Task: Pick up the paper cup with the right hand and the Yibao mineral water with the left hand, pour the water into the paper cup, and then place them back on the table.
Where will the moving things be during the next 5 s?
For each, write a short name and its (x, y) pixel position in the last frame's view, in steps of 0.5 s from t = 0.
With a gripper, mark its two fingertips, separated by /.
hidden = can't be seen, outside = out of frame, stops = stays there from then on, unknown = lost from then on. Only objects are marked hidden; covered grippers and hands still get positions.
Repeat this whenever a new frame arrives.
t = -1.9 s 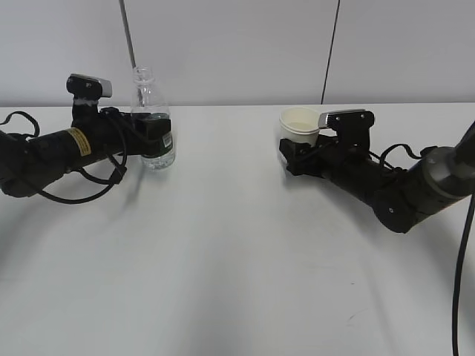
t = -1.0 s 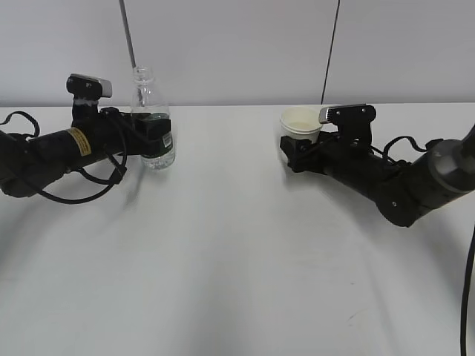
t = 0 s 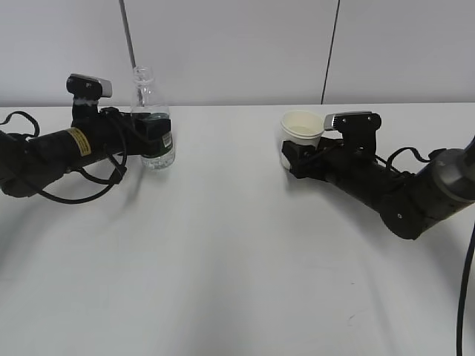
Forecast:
robot's left gripper: (156, 120)/(168, 125) (156, 120)/(168, 125) (156, 120)/(168, 125) (156, 120)/(168, 125) (156, 120)/(168, 125) (156, 120)/(168, 125) (156, 121)/(170, 126) (154, 121)/(174, 129) (154, 118)/(175, 127) (151, 101)/(173, 111) (142, 74)/(166, 83)
robot's right gripper: (288, 147)/(316, 143) (286, 148)/(315, 143) (288, 147)/(317, 142) (291, 151)/(320, 147) (302, 153)/(332, 150) (316, 144)/(348, 139) (319, 128)/(353, 123) (321, 124)/(355, 118) (321, 124)/(355, 119) (324, 110)/(359, 104) (332, 84)/(369, 78)

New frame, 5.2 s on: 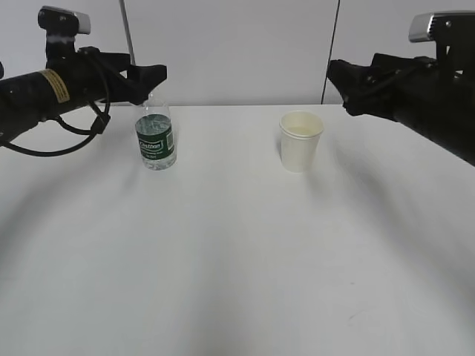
robot's left gripper: (137, 61)/(161, 70) (102, 37)/(131, 42) (52, 32)/(86, 33) (13, 55)/(47, 53) (28, 67)/(62, 65) (38, 46)/(71, 43) (32, 53)/(66, 50) (22, 74)/(57, 73) outside outside outside
robot's right gripper: (334, 69)/(372, 63) (337, 29)/(376, 24) (347, 19)/(388, 14) (360, 18)/(401, 13) (370, 33)/(412, 32) (392, 26)/(439, 27) (396, 33)/(445, 34) (415, 12)/(467, 16) outside outside outside

